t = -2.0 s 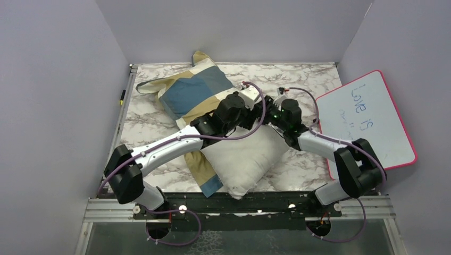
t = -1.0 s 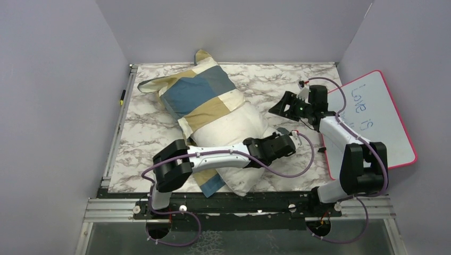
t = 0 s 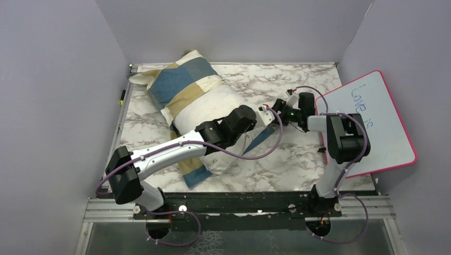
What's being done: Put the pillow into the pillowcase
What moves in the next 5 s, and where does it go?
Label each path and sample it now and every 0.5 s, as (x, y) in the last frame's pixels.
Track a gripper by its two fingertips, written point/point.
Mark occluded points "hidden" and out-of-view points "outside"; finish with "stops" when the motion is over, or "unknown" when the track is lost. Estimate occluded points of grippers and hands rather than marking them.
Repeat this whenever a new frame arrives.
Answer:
white pillow: (203, 111) (201, 108) (211, 103) (217, 99) (219, 98) stops
blue, tan and cream pillowcase: (190, 106) (190, 105) (212, 96) (219, 90) stops
robot's left gripper: (239, 115)/(240, 116) (236, 112)/(236, 112) (217, 105)/(218, 106) (219, 109)/(222, 112) (216, 110)/(228, 124) (227, 120)/(228, 121) stops
robot's right gripper: (261, 117)/(269, 121) (248, 120)/(248, 120) (259, 123)/(259, 123) (261, 135)/(264, 135) (260, 105)/(267, 100) (245, 100)/(252, 91) (247, 95)/(253, 88) (247, 90)/(251, 85) (254, 84)/(260, 76) (252, 100)/(258, 92) (252, 98)/(256, 93)

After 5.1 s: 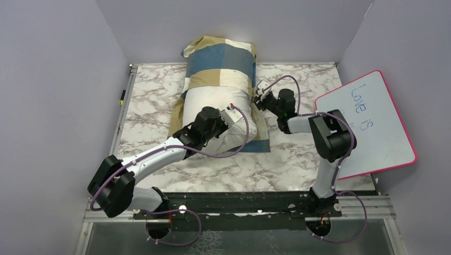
white pillow: (221, 98) (226, 97) (232, 99) (235, 101) (236, 106) (237, 110) (237, 111) (237, 110) (235, 110) (233, 113) (226, 115)
blue, tan and cream pillowcase: (221, 89) (232, 91) (243, 95) (248, 97) (249, 97) (251, 97) (252, 97) (251, 96) (248, 95) (243, 97) (237, 99)
robot's left gripper: (224, 120)/(224, 120) (218, 116)/(218, 116) (209, 116)/(209, 116) (210, 116)/(210, 116) (207, 116)/(222, 119) (186, 122)/(201, 118) (201, 123)/(201, 123) (201, 122)/(201, 122) (201, 120)/(201, 120) (201, 120)/(201, 120) (193, 125)/(199, 124)
robot's right gripper: (250, 97)/(254, 92) (244, 93)/(244, 93) (243, 109)/(244, 108) (238, 115)/(238, 115) (250, 90)/(258, 84) (232, 81)/(240, 74) (218, 90)/(225, 80) (213, 84)/(213, 84) (207, 94)/(207, 94) (201, 110)/(201, 110) (198, 110)/(199, 108)

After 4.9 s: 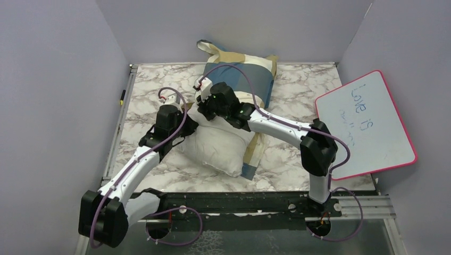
white pillow: (227, 115) (224, 116) (228, 116) (228, 113) (228, 111) (227, 111) (222, 113) (219, 110) (216, 106) stops
blue, tan and cream pillowcase: (237, 99) (235, 99) (233, 99) (233, 99) (233, 98) (242, 100) (240, 103) (229, 98) (218, 94) stops
robot's left gripper: (198, 124)/(198, 124) (184, 110)/(200, 112) (220, 120)/(236, 130) (225, 124)/(225, 124) (222, 121)/(222, 121) (214, 114)/(214, 114) (214, 118)/(214, 118) (216, 129)/(216, 129) (215, 112)/(215, 112) (214, 109)/(224, 110) (216, 89)/(225, 99)
robot's right gripper: (198, 110)/(198, 110) (221, 108)/(231, 99) (255, 119)/(266, 111) (259, 122)/(270, 114) (258, 114)/(258, 114) (243, 121)/(243, 121) (237, 124)/(237, 124) (223, 126)/(223, 126) (236, 121)/(236, 121) (237, 119)/(242, 114) (238, 122)/(246, 121)

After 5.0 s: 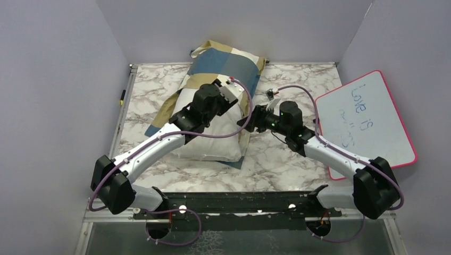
white pillow: (216, 106) (215, 107) (214, 108) (214, 114) (211, 114) (220, 112) (230, 109) (236, 108) (232, 108) (223, 108) (222, 105)
blue, tan and cream pillowcase: (218, 93) (219, 93) (219, 93) (221, 97) (202, 95) (205, 96) (207, 97) (209, 97) (207, 97) (203, 97) (203, 96)
robot's left gripper: (216, 89)/(225, 98) (206, 83)/(208, 96) (210, 78)/(211, 87) (220, 97)/(220, 97) (217, 105)/(217, 105) (220, 105)/(220, 105) (229, 100)/(233, 103) (195, 128)/(207, 129) (199, 135)/(211, 134) (208, 130)/(208, 130) (208, 127)/(208, 127)
robot's right gripper: (238, 122)/(246, 120) (238, 124)/(246, 123) (240, 130)/(247, 131) (229, 127)/(231, 128) (237, 111)/(237, 111) (247, 100)/(247, 101) (271, 94)/(271, 94) (267, 94)/(275, 97) (249, 109)/(266, 100) (229, 118)/(244, 102) (231, 106)/(248, 92)

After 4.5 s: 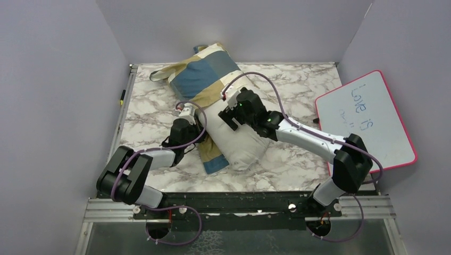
white pillow: (223, 108) (222, 105) (221, 103) (220, 101) (220, 98) (220, 97) (219, 100) (227, 106) (221, 100) (217, 90) (215, 73)
robot's left gripper: (208, 130)/(208, 130) (208, 127)/(208, 127) (208, 124)/(208, 124) (214, 129)/(214, 129) (208, 125)/(208, 125) (222, 133)/(222, 133) (206, 127)/(217, 127) (217, 102)/(236, 115) (254, 121)/(265, 140) (247, 116)/(247, 116) (243, 71)/(243, 71)
robot's right gripper: (229, 117)/(244, 102) (230, 107)/(248, 93) (220, 106)/(220, 106) (220, 95)/(220, 96) (220, 83)/(220, 83) (224, 89)/(224, 89) (221, 94)/(225, 95) (248, 81)/(265, 83) (275, 85)/(292, 90) (278, 88)/(293, 95) (286, 92)/(299, 101)

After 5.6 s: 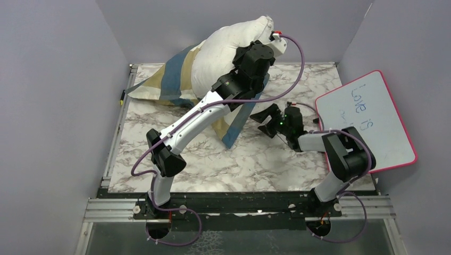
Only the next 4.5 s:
white pillow: (218, 61) (218, 60) (218, 61) (218, 62) (218, 63) (215, 70) (214, 74) stops
blue, tan and cream pillowcase: (192, 88) (192, 88) (192, 87) (192, 87) (193, 88) (191, 86) (195, 91) (198, 95) stops
robot's left gripper: (240, 49)/(240, 50) (239, 48)/(240, 48) (241, 51)/(241, 51) (241, 51)/(242, 51) (239, 51)/(240, 52) (233, 61)/(233, 61) (233, 69)/(234, 70) stops
robot's right gripper: (251, 116)/(258, 127) (230, 133)/(233, 149) (220, 125)/(219, 141) (221, 129)/(222, 141) (218, 136)/(220, 147) (242, 143)/(242, 143) (288, 56)/(288, 56) (261, 96)/(273, 96) (272, 79)/(287, 77) (256, 81)/(261, 69)

